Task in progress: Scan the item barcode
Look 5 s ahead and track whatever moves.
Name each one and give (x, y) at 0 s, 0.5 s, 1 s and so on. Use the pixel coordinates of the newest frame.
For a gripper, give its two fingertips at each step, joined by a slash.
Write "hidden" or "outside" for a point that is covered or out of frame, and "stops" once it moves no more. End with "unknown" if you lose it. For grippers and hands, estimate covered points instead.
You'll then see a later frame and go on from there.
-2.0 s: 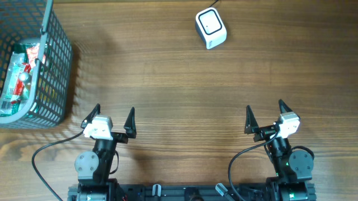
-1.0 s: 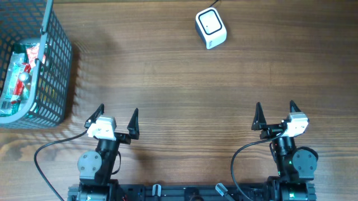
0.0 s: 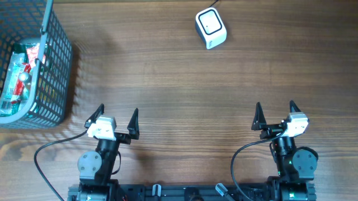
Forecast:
small bottle of yellow liquid: (30, 82) (30, 82) hidden (30, 82) hidden hidden hidden hidden hidden (18, 25) (100, 47)
robot's left gripper: (106, 105)/(135, 109) (102, 100)/(133, 105) (70, 65)/(112, 68) (38, 29)/(77, 18) outside/(18, 64) (14, 92)/(42, 75) (27, 88)/(49, 74) (33, 83)/(44, 77) (9, 59)/(17, 55) (4, 14)/(15, 9) (180, 42)/(189, 43)

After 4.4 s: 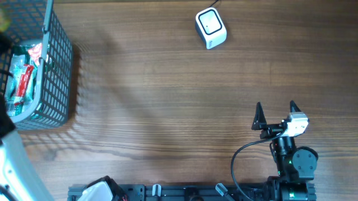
small bottle of yellow liquid: (2, 20) (83, 42) (165, 65) (230, 83) hidden hidden (230, 89) stops
robot's left gripper: outside (147, 36)/(157, 35) (221, 61)/(229, 62) (229, 72)/(236, 73) (230, 83)/(237, 84) (223, 81)/(245, 85) (203, 28)/(232, 29) outside/(19, 8) (3, 64)/(24, 46) (24, 60)/(47, 46) (40, 70)/(57, 60)

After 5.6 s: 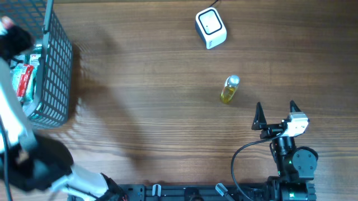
pink tissue pack: (7, 23) (72, 38) hidden hidden hidden hidden (200, 98) stops
small jar with green lid: hidden (111, 50) hidden hidden hidden hidden (200, 100) stops
robot's left gripper: (9, 41)/(23, 34) (36, 34)/(56, 29) (166, 85)/(180, 86) (190, 96)/(203, 98) (191, 98)/(204, 99) (189, 100)/(215, 101) (166, 67)/(195, 67) outside/(36, 6) outside (11, 79)/(41, 80) (17, 87)/(44, 89)

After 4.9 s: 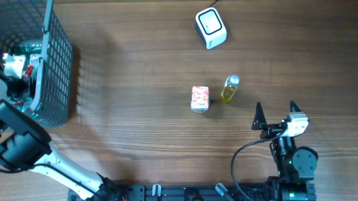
green 3M gloves package: (22, 80) (23, 79) (8, 75) (43, 61) (117, 62) (161, 86) (163, 92) stops
red stick packet: (23, 84) (27, 83) hidden hidden (69, 27) hidden (182, 99) (185, 100) stops
light teal packet: (22, 84) (25, 84) hidden hidden (84, 25) hidden hidden (159, 96) stops
robot's left gripper: (16, 86)/(43, 88) (26, 87)/(40, 87) (26, 78)/(29, 78) outside (131, 62)/(135, 63) (159, 90)/(166, 91) (155, 94)/(180, 97) (72, 63)/(74, 62) (77, 78)/(77, 78) (50, 82)/(52, 81) (77, 58)/(85, 56)

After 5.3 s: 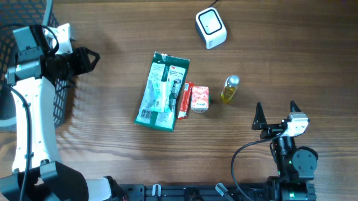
robot's left gripper: (89, 59)/(98, 57) (83, 60)/(107, 55) stops
robot's right gripper: (260, 104)/(290, 102) (260, 104)/(290, 102) (260, 104)/(290, 102) (260, 104)/(290, 102) (260, 104)/(290, 102) (260, 104)/(290, 102) (260, 104)/(290, 102) (260, 103)/(289, 103) (259, 104)/(283, 101) (269, 81)/(280, 84) (222, 108)/(235, 107)

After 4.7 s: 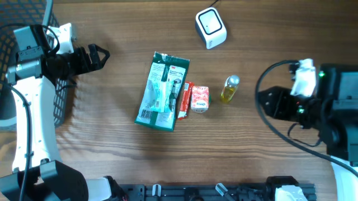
pink tissue pack: (200, 98) (200, 98) (200, 98) (200, 98) (200, 98) (196, 97) (181, 105) (173, 128) (182, 138) stops
robot's right gripper: (259, 95)/(269, 96) (205, 111)/(219, 109) (199, 102)/(212, 100) (201, 97)/(210, 96) (201, 97)/(210, 96) (205, 98)/(205, 98) (178, 99)/(178, 99) (165, 112)/(177, 109) (169, 118)/(181, 115) (155, 131)/(164, 128) (153, 132)/(166, 128)

